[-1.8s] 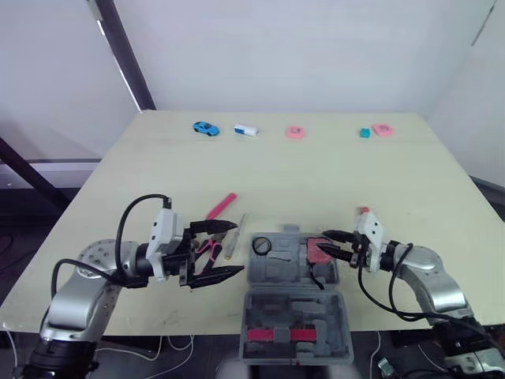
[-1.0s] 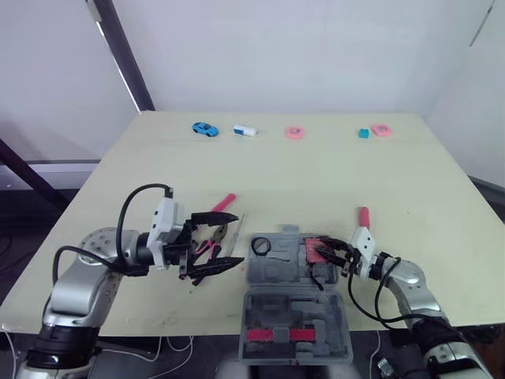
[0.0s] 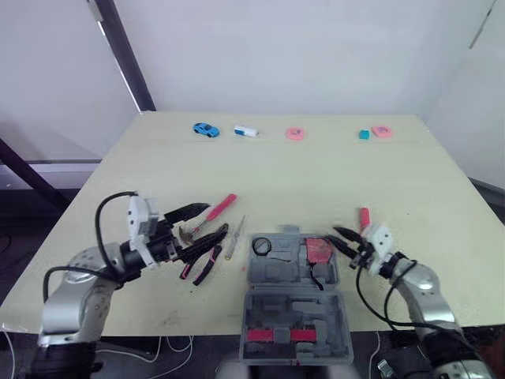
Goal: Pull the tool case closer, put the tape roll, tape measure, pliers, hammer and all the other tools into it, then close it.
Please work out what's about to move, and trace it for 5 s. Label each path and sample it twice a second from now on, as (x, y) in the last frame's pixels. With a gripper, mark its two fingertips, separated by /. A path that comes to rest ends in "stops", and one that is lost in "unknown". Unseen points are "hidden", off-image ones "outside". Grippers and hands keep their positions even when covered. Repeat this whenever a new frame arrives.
pink and black pliers: (205, 254) (205, 254) (205, 254) (205, 254) (208, 253) (212, 251) (215, 250) stops
clear tester screwdriver: (234, 238) (234, 238) (234, 238) (234, 238) (234, 238) (238, 236) (242, 233) (243, 232) stops
left gripper: (211, 205)/(228, 231) (144, 246)/(169, 260) (117, 272)/(145, 281) (165, 252)/(195, 261) (204, 251)/(224, 261) (206, 248)/(227, 257) (208, 245)/(229, 253) (210, 243)/(232, 252) (211, 241)/(229, 250) (212, 241)/(228, 251) (216, 242)/(231, 253)
right gripper: (333, 227)/(326, 236) (427, 262)/(417, 268) (488, 283)/(458, 295) (432, 241)/(411, 262) (382, 222)/(368, 254) (376, 228)/(364, 263) (369, 235)/(360, 273) (366, 240)/(360, 280) (360, 237)/(352, 277) (356, 233)/(348, 274) (355, 234)/(346, 274)

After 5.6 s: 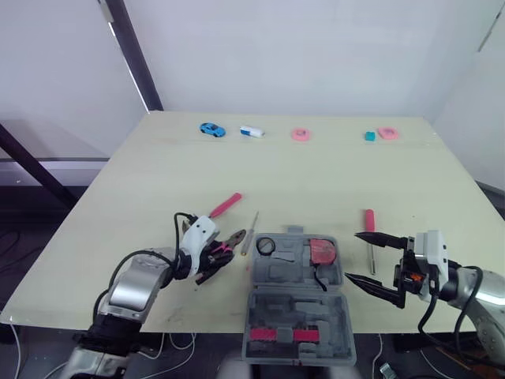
pink and black pliers: (217, 253) (245, 244) (273, 234) (289, 229) (287, 232) (287, 237) (285, 249) (282, 262) (281, 267) stops
left gripper: (221, 243)/(234, 255) (250, 233)/(258, 248) (280, 223)/(282, 242) (298, 219)/(297, 239) (299, 222)/(297, 244) (294, 218)/(292, 249) (268, 225)/(263, 263) (237, 236)/(228, 278) (224, 240)/(215, 284) stops
right gripper: (354, 235)/(345, 273) (338, 223)/(329, 261) (322, 211)/(314, 248) (309, 210)/(303, 245) (301, 221)/(300, 253) (302, 229)/(302, 247) (300, 241)/(300, 255) (296, 255)/(298, 268) (292, 257)/(292, 268) (286, 252)/(285, 261) (282, 249)/(281, 255)

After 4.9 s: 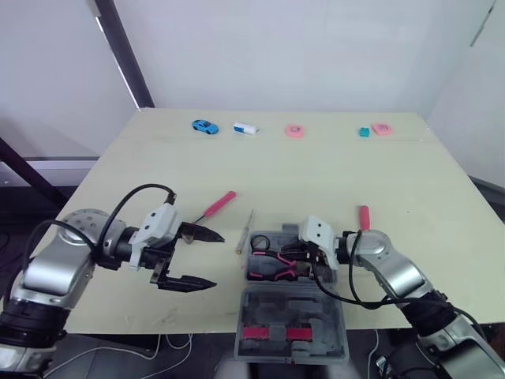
left gripper: (225, 241)/(217, 284) (226, 240)/(220, 283) (225, 241)/(220, 283) (223, 247)/(221, 288) (179, 259)/(187, 290) (118, 274)/(141, 290) (136, 271)/(156, 291) (213, 263)/(219, 298) (234, 298)/(235, 302) (239, 292)/(240, 295) (243, 289)/(244, 292)
right gripper: (281, 248)/(279, 255) (284, 251)/(283, 257) (283, 257)/(282, 262) (286, 257)/(285, 263) (364, 267)/(351, 276) (468, 280)/(439, 294) (474, 280)/(447, 296) (384, 252)/(368, 281) (344, 288)/(344, 291) (335, 290)/(335, 292) (332, 289)/(332, 291)

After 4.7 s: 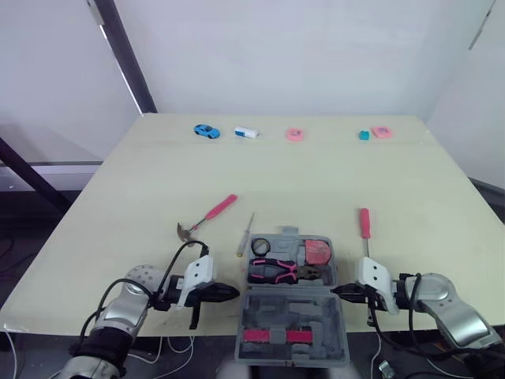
grey tool case: (293, 301) (296, 298) (298, 295) (300, 286) (298, 272) (296, 264) stops
pink tape measure: (317, 252) (320, 250) (323, 248) (323, 241) (321, 230) (320, 225) (320, 224) (319, 223) (318, 222) stops
pink and black pliers: (282, 272) (286, 269) (289, 267) (290, 259) (290, 248) (289, 240) stops
left gripper: (239, 292)/(240, 295) (247, 287)/(248, 290) (255, 282)/(255, 285) (260, 273)/(260, 276) (260, 261)/(260, 263) (260, 252)/(260, 254) stops
right gripper: (331, 290)/(331, 292) (333, 288)/(333, 290) (336, 285)/(336, 288) (336, 277)/(336, 279) (333, 263)/(333, 265) (331, 256)/(331, 259) (331, 255)/(331, 258) (331, 254)/(331, 257) stops

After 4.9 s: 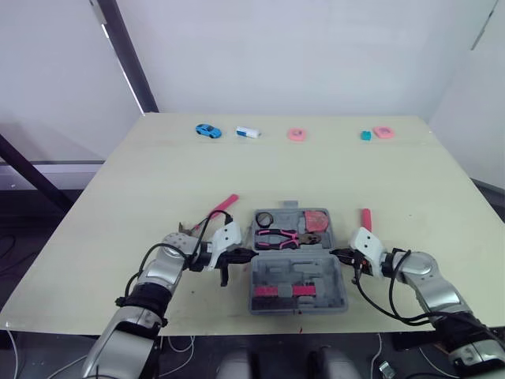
left gripper: (259, 253)/(259, 255) (258, 253)/(258, 255) (258, 253)/(258, 255) (257, 251)/(257, 253) (246, 243)/(247, 246) (160, 261)/(174, 270) (137, 268)/(163, 285) (161, 262)/(184, 279) (197, 246)/(221, 261) (217, 237)/(245, 246) (225, 234)/(256, 238)
right gripper: (329, 251)/(329, 253) (328, 250)/(328, 252) (328, 250)/(328, 252) (337, 251)/(337, 253) (361, 250)/(361, 253) (452, 273)/(442, 279) (499, 297)/(468, 309) (467, 272)/(440, 289) (425, 249)/(402, 273) (406, 246)/(386, 274) (400, 244)/(381, 273)

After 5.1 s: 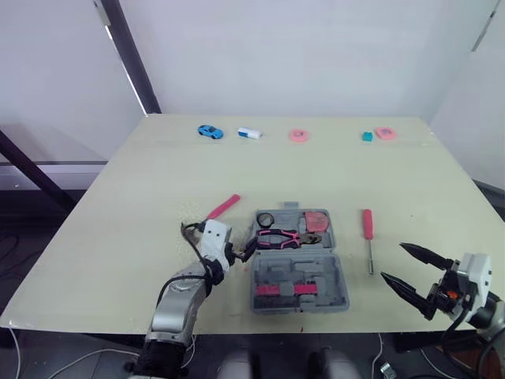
clear tester screwdriver: (247, 233) (251, 233) (247, 230) (231, 246) (215, 263) (218, 265) (219, 264) (222, 264) (210, 254) (245, 242) (272, 243)
left gripper: (226, 234)/(258, 236) (222, 241)/(251, 245) (230, 235)/(245, 240) (217, 258)/(228, 261) (204, 281)/(212, 281) (190, 273)/(220, 276) (205, 259)/(234, 269) (223, 259)/(236, 265) (211, 249)/(219, 251) (245, 238)/(248, 244) (271, 239)/(272, 247)
right gripper: (399, 244)/(380, 272) (395, 239)/(375, 268) (378, 246)/(364, 283) (366, 242)/(355, 281) (353, 239)/(346, 280) (352, 235)/(343, 275) (350, 237)/(342, 277) (351, 236)/(341, 275) (348, 238)/(339, 277) (359, 236)/(348, 274) (370, 240)/(358, 277)

